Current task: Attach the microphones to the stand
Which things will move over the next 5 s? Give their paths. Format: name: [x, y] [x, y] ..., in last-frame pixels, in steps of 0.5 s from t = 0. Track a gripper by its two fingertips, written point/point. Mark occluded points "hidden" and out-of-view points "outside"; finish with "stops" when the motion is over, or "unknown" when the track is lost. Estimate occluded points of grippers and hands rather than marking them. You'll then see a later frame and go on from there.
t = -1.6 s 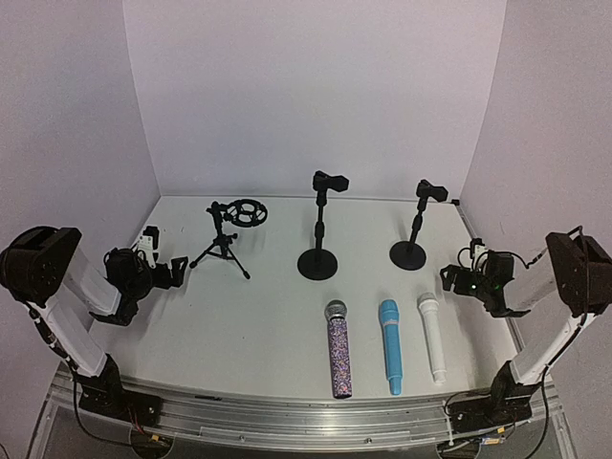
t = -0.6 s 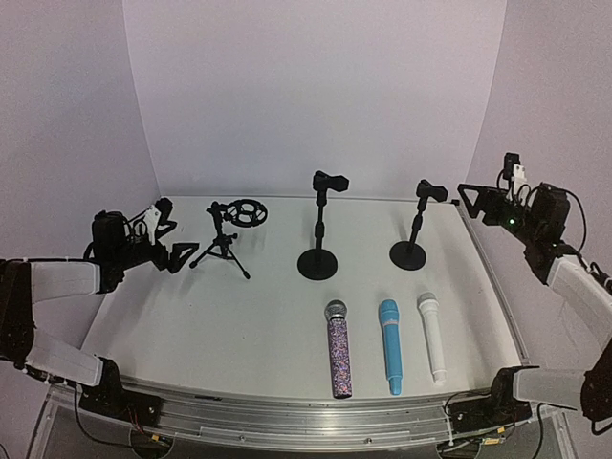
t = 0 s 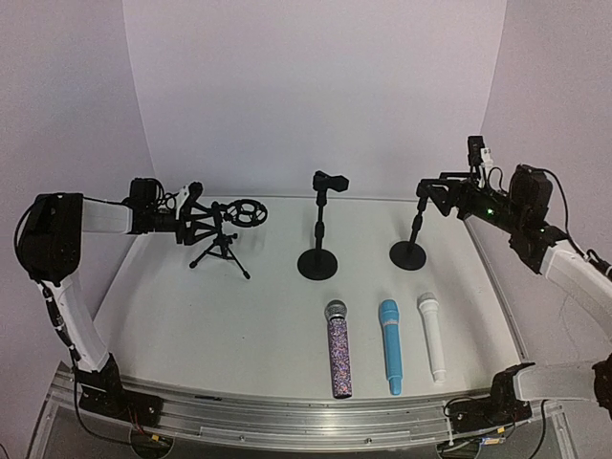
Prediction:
black tripod stand with shock mount: [229, 233] [231, 236] [233, 241] [241, 270] [242, 273] [244, 273] [244, 273] [244, 273] [244, 273] [244, 273] [246, 268]
robot's left gripper: [212, 214]/[216, 230] [223, 221]/[225, 228] [229, 228]/[230, 232] [241, 270]/[241, 275] [242, 273]/[242, 279] [245, 271]/[245, 277] [243, 268]/[240, 290] [228, 234]/[229, 259] [229, 243]/[236, 266] [233, 247]/[239, 263] [238, 249]/[241, 256]
robot's right gripper: [423, 183]/[441, 176] [421, 178]/[439, 171] [412, 168]/[429, 160] [361, 180]/[375, 161] [330, 209]/[343, 185] [325, 213]/[338, 189] [323, 214]/[337, 189] [322, 211]/[336, 186] stops

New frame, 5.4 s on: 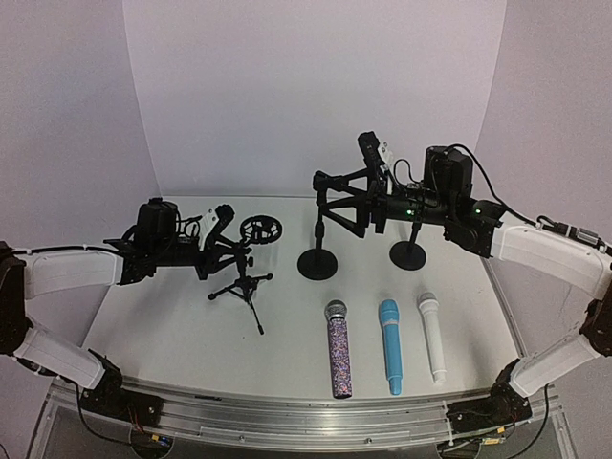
black tripod stand with shock mount: [247, 268] [248, 253] [244, 239] [245, 252] [246, 256] [246, 255] [246, 253] [246, 253] [246, 254] [248, 252] [249, 246]
robot's left gripper: [238, 248]/[241, 254] [238, 227]/[241, 233] [231, 197]/[234, 204] [230, 209]/[232, 215] [232, 216]/[233, 223] [230, 215]/[232, 222] [230, 209]/[232, 216] stops
robot's right gripper: [321, 209]/[335, 185] [294, 244]/[307, 220] [268, 264]/[280, 243] [255, 274]/[268, 255] [248, 287]/[258, 269] [248, 280]/[254, 269] [246, 276]/[251, 266] [247, 273]/[250, 269] [246, 274]/[249, 271] [249, 270]/[252, 271] [248, 260]/[250, 265]

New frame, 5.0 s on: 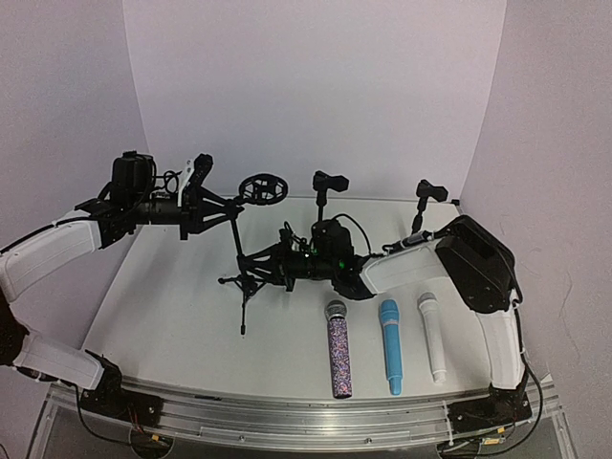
robot's right gripper: [249, 260]/[250, 265] [252, 245]/[255, 275] [262, 259]/[278, 286] [249, 305]/[268, 282] [240, 281]/[253, 262] [242, 273]/[250, 262] [244, 271]/[250, 262] [246, 268]/[250, 262] [245, 269]/[250, 263] [244, 271]/[249, 265] [243, 270]/[248, 268]

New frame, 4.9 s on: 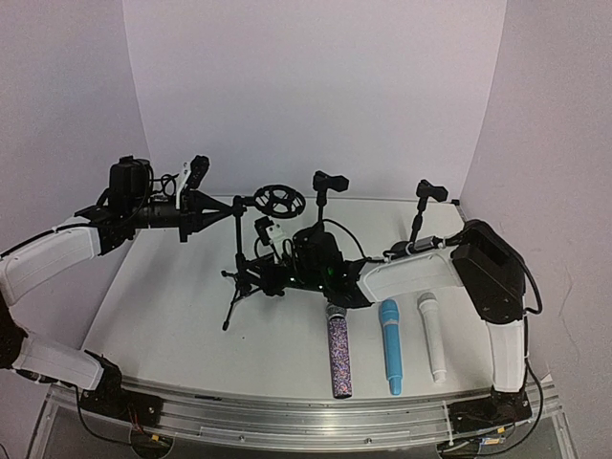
black tripod stand with shock mount: [251, 249] [251, 249] [251, 246] [249, 244] [248, 244] [246, 245] [245, 245] [240, 240] stops
robot's left gripper: [231, 211]/[231, 211] [231, 211]/[232, 211] [230, 210]/[230, 211] [223, 207]/[225, 213] [236, 217]/[240, 233] [242, 218]/[242, 220] [238, 217]/[239, 220] [232, 213]/[234, 214] stops
robot's right gripper: [243, 270]/[248, 267] [243, 268]/[247, 269] [241, 260]/[245, 264] [242, 255]/[244, 260] [239, 255]/[242, 260] [239, 259]/[242, 264] [241, 255]/[241, 262] [261, 254]/[268, 285] [225, 291]/[249, 265] [230, 272]/[243, 252] [234, 265]/[244, 249]

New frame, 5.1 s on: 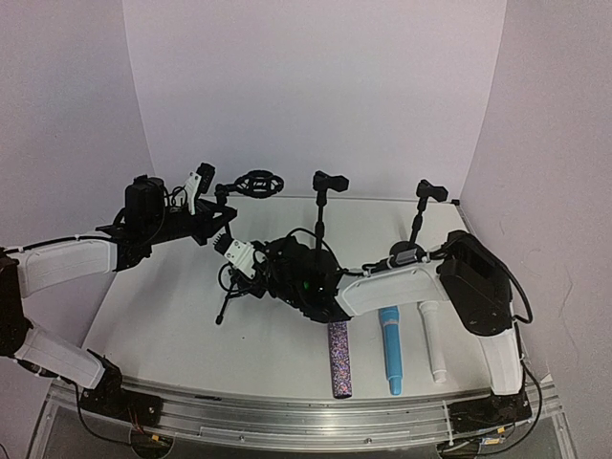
black tripod stand with shock mount: [240, 240] [240, 240] [240, 240] [244, 243] [243, 243] [241, 244] [244, 249] stops
robot's left gripper: [233, 212]/[235, 213] [233, 212]/[235, 214] [232, 212]/[234, 213] [236, 215]/[238, 217] [234, 216]/[236, 218] [233, 216]/[235, 218] [238, 222]/[239, 225] [237, 227]/[238, 229] [237, 226]/[238, 229] [239, 224]/[240, 228] [239, 229]/[240, 233]
robot's right gripper: [232, 263]/[243, 247] [231, 263]/[238, 251] [235, 257]/[238, 252] [242, 255]/[246, 256] [242, 253]/[242, 258] [242, 251]/[239, 260] [264, 255]/[263, 277] [278, 259]/[287, 281] [301, 278]/[323, 291] [324, 309]/[359, 314] [328, 334]/[350, 335]

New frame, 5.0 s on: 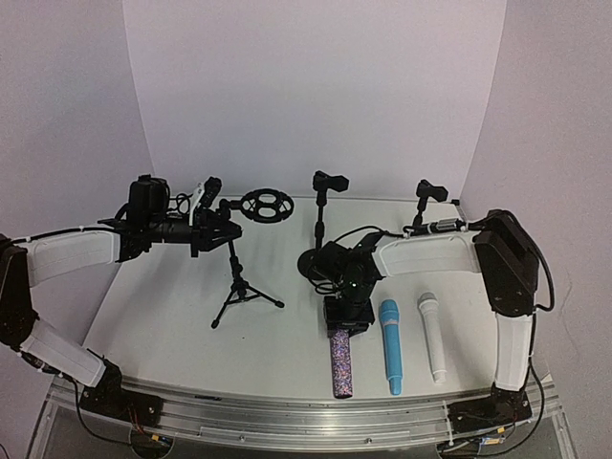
purple glitter microphone: [340, 349] [343, 319] [328, 218] [277, 124] [274, 134] [282, 138] [280, 148] [275, 154] [270, 184] [268, 199] [268, 202]
robot's right gripper: [330, 334]/[348, 335] [332, 310]/[346, 309] [315, 170]/[329, 168] [263, 96]/[278, 93] [266, 121]/[281, 117] [275, 123]/[290, 120] [271, 135]/[286, 134] [266, 141]/[280, 140] [260, 182]/[273, 177] [261, 191]/[273, 186] [252, 205]/[282, 188]

